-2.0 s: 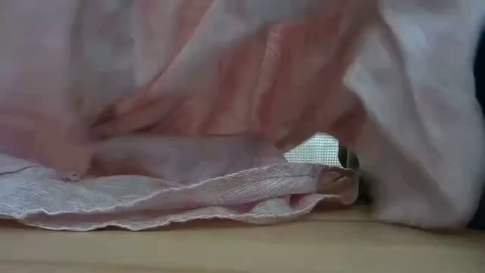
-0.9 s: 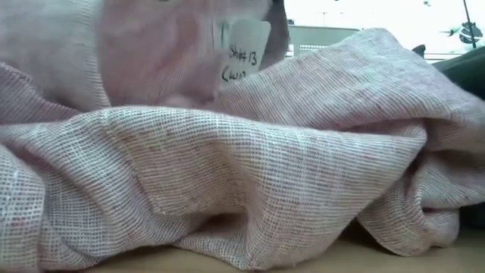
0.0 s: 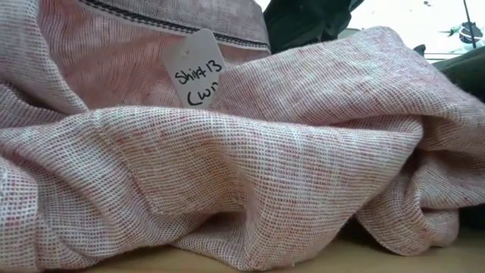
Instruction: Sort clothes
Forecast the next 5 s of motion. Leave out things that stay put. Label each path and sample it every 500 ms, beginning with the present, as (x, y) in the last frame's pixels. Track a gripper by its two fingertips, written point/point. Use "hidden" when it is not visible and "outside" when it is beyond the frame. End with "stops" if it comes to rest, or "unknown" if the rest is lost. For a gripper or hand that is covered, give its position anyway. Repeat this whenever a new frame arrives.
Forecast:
pink woven shirt: (227, 140) (227, 140) (227, 140) (227, 140) (224, 141) (225, 141) (231, 142) (236, 143) (236, 146) (236, 149) (235, 150)
left gripper: outside outside outside outside outside outside outside outside outside (177, 67)/(187, 63) (171, 76)/(182, 72)
right gripper: (255, 58)/(265, 65) (257, 59)/(267, 67) (258, 61)/(268, 68) (255, 61)/(265, 69) (253, 65)/(263, 72) (258, 71)/(268, 78) (277, 82)/(288, 89) (298, 89)/(317, 98) (302, 95)/(337, 107) (285, 116)/(331, 127) (261, 140)/(307, 148)

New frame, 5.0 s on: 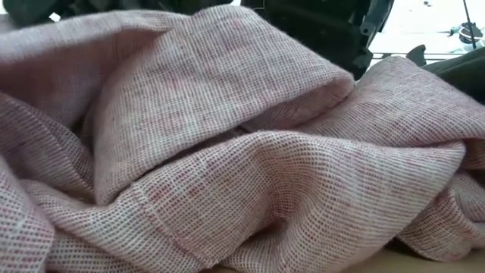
pink woven shirt: (235, 150) (233, 150) (218, 152) (198, 153) (190, 153) (186, 153) (195, 150) (167, 57) (194, 56) (238, 84) (252, 112)
left gripper: (171, 76)/(182, 72) (189, 42)/(203, 30) outside outside outside outside (115, 17)/(127, 19) outside outside (101, 28)/(108, 28) (99, 26)/(107, 26)
right gripper: (261, 140)/(307, 148) (254, 152)/(292, 159) (247, 164)/(270, 169) (230, 171)/(244, 174) (215, 172)/(228, 175) (205, 173)/(218, 177) (217, 162)/(230, 165) (211, 50)/(222, 54) (230, 37)/(241, 40) (258, 54)/(268, 57) (259, 81)/(270, 84)

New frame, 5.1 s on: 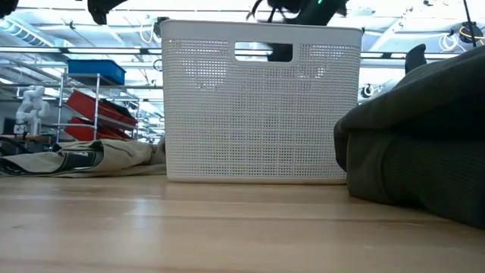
pink woven shirt: (250, 118) (247, 121) (246, 124) (246, 124) (246, 124) (246, 124) (246, 124) (246, 124) (246, 124) (251, 124) (268, 126)
white perforated basket: (261, 102) (261, 102) (259, 100) (259, 100) (259, 100) (259, 100) (259, 100) (259, 100) (259, 100) (264, 101) (278, 104)
left gripper: (98, 25)/(106, 25) (95, 21)/(105, 22) (95, 21)/(105, 22) (95, 21)/(105, 22) (91, 28)/(99, 29) (101, 68)/(111, 64) (116, 115)/(128, 105) (123, 135)/(136, 118) (122, 140)/(133, 118) (117, 154)/(135, 127) (109, 168)/(130, 150)
right gripper: (256, 87)/(267, 91) (235, 118)/(246, 121) (231, 127)/(250, 130) (233, 103)/(272, 109) (240, 61)/(276, 73) outside outside outside outside (316, 10)/(322, 11) (322, 32)/(329, 34)

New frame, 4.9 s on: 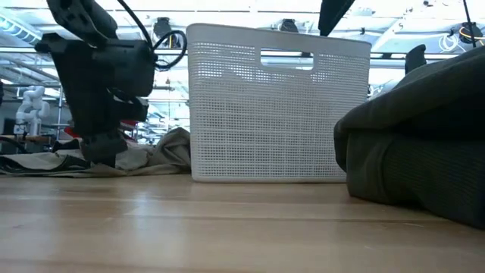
khaki shorts: (105, 159) (105, 159) (108, 153) (114, 135) (120, 117) (123, 109) (124, 108) (131, 109) (148, 109) (159, 108) (160, 109)
left gripper: (108, 168)/(132, 148) (110, 167)/(121, 161) (103, 132)/(111, 130) outside outside outside outside outside outside (1, 121)/(29, 124) (0, 164)/(31, 165)
right gripper: (320, 34)/(327, 36) (330, 26)/(336, 27) (339, 7)/(346, 9) (286, 6)/(297, 14) (232, 6)/(248, 19) (202, 6)/(217, 20) (190, 6)/(198, 19) (157, 5)/(164, 15) outside outside outside

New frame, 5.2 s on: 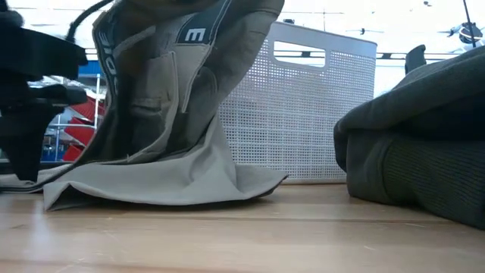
white perforated basket: (281, 101) (281, 101) (282, 100) (265, 94) (257, 91) (256, 90) (246, 88) hidden hidden hidden hidden
khaki shorts: (161, 109) (164, 109) (174, 102) (253, 80) (278, 70) (192, 77) (174, 87) (242, 114) (242, 136) stops
left gripper: (0, 180)/(32, 182) (6, 194)/(21, 185) (9, 103)/(24, 99) outside outside outside outside outside outside outside outside

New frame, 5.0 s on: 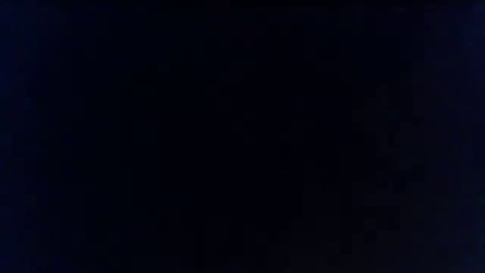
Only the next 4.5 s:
khaki shorts: (242, 136) (242, 136) (242, 136) (242, 136) (242, 136) (242, 136) (242, 135) (242, 134) (224, 116) (186, 83)

